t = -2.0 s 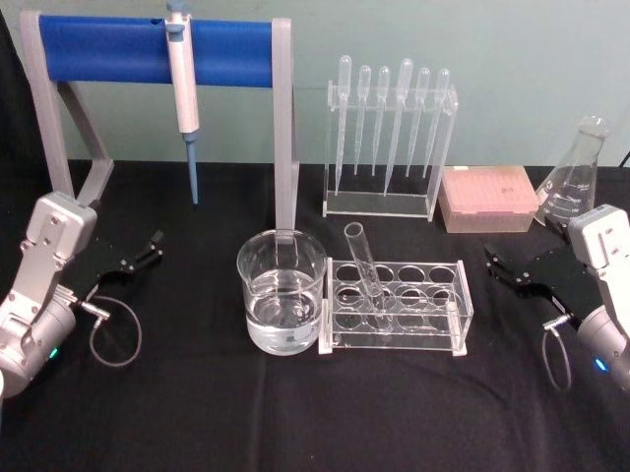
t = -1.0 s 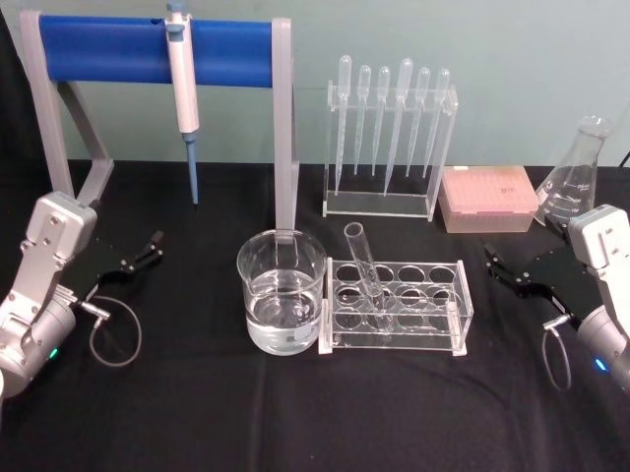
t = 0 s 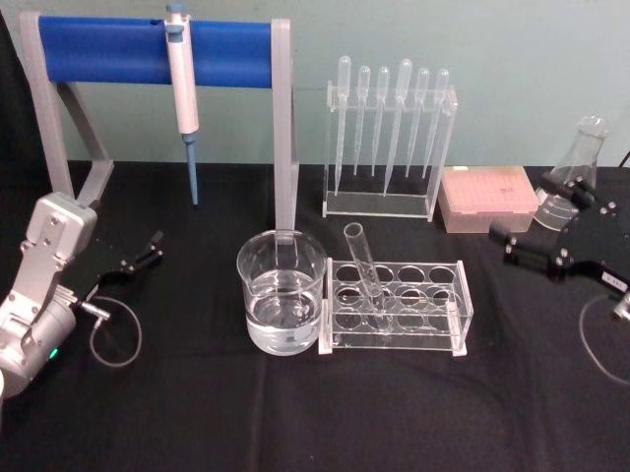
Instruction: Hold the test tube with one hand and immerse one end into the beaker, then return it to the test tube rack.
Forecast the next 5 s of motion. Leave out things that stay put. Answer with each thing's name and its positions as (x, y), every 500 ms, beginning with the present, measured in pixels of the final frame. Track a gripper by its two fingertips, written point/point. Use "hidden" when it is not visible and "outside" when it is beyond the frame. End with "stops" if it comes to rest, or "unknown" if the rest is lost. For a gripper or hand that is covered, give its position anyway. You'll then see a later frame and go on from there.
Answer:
clear glass test tube: (369, 281) (369, 281) (369, 281) (369, 281) (369, 281) (369, 281) (370, 281) (372, 277) (379, 251) (390, 198) (394, 181)
robot's right gripper: (496, 229)/(546, 184) (448, 309)/(470, 242) (400, 319)/(416, 256) (365, 302)/(383, 244) (351, 296)/(369, 240) (351, 293)/(368, 241) (355, 280)/(364, 252) (359, 272)/(364, 259) (372, 236)/(377, 223) (385, 179)/(391, 166) (389, 165)/(395, 153)

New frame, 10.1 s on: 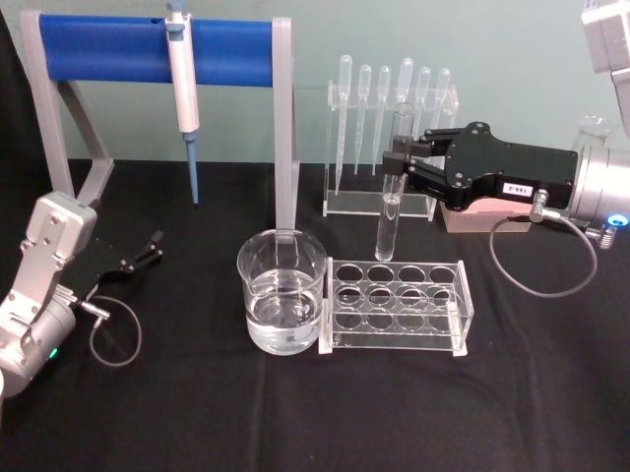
clear glass test tube: (394, 182) (394, 182) (394, 182) (394, 182) (394, 182) (394, 182) (393, 180) (361, 169) (307, 178) (288, 208) (289, 238)
robot's right gripper: (389, 166)/(395, 154) (389, 166)/(395, 154) (389, 166)/(395, 154) (389, 166)/(395, 154) (389, 166)/(395, 154) (389, 166)/(395, 154) (389, 166)/(395, 154) (359, 146)/(364, 133) (291, 165)/(296, 151) (279, 198)/(285, 184) (284, 230)/(290, 216)

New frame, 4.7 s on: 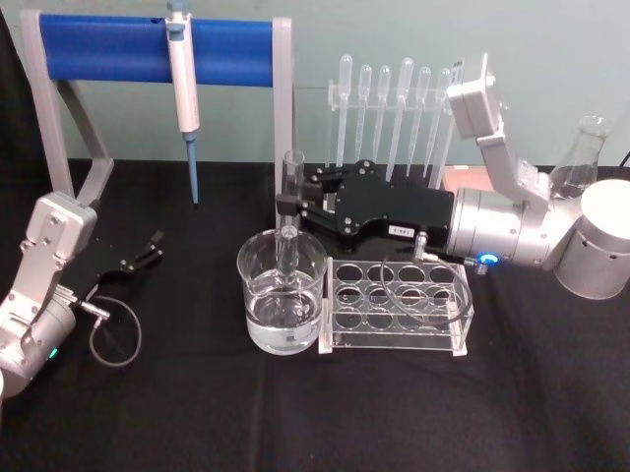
clear glass test tube: (289, 219) (289, 251) (291, 265) (290, 270) stops
robot's right gripper: (283, 207)/(289, 193) (282, 240)/(288, 226) (283, 256)/(289, 242) (281, 265)/(287, 252) stops

